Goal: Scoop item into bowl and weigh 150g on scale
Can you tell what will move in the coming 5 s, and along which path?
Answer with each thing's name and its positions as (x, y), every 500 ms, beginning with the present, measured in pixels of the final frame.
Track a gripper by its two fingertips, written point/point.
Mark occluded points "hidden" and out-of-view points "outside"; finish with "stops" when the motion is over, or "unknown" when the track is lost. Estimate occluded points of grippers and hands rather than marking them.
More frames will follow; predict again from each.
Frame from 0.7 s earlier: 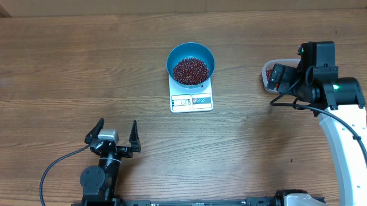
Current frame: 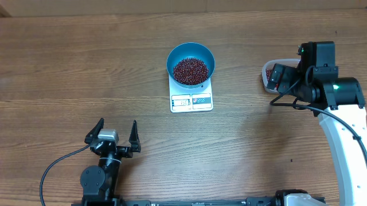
robot's right gripper: (274, 76)/(305, 86) (274, 76)/(305, 86) (274, 74)/(305, 83) (275, 68)/(304, 80) (282, 75)/(311, 87) (280, 84)/(307, 93) (282, 90)/(309, 97) (280, 102)/(305, 107) (281, 105)/(306, 110) (282, 107)/(307, 113) (279, 109)/(304, 115)

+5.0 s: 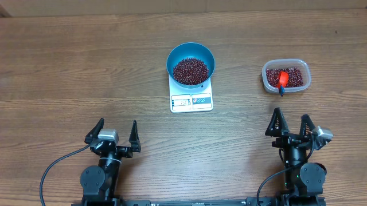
robot's right gripper: (279, 109)/(304, 115) (277, 108)/(305, 111) (260, 116)/(291, 112) stops

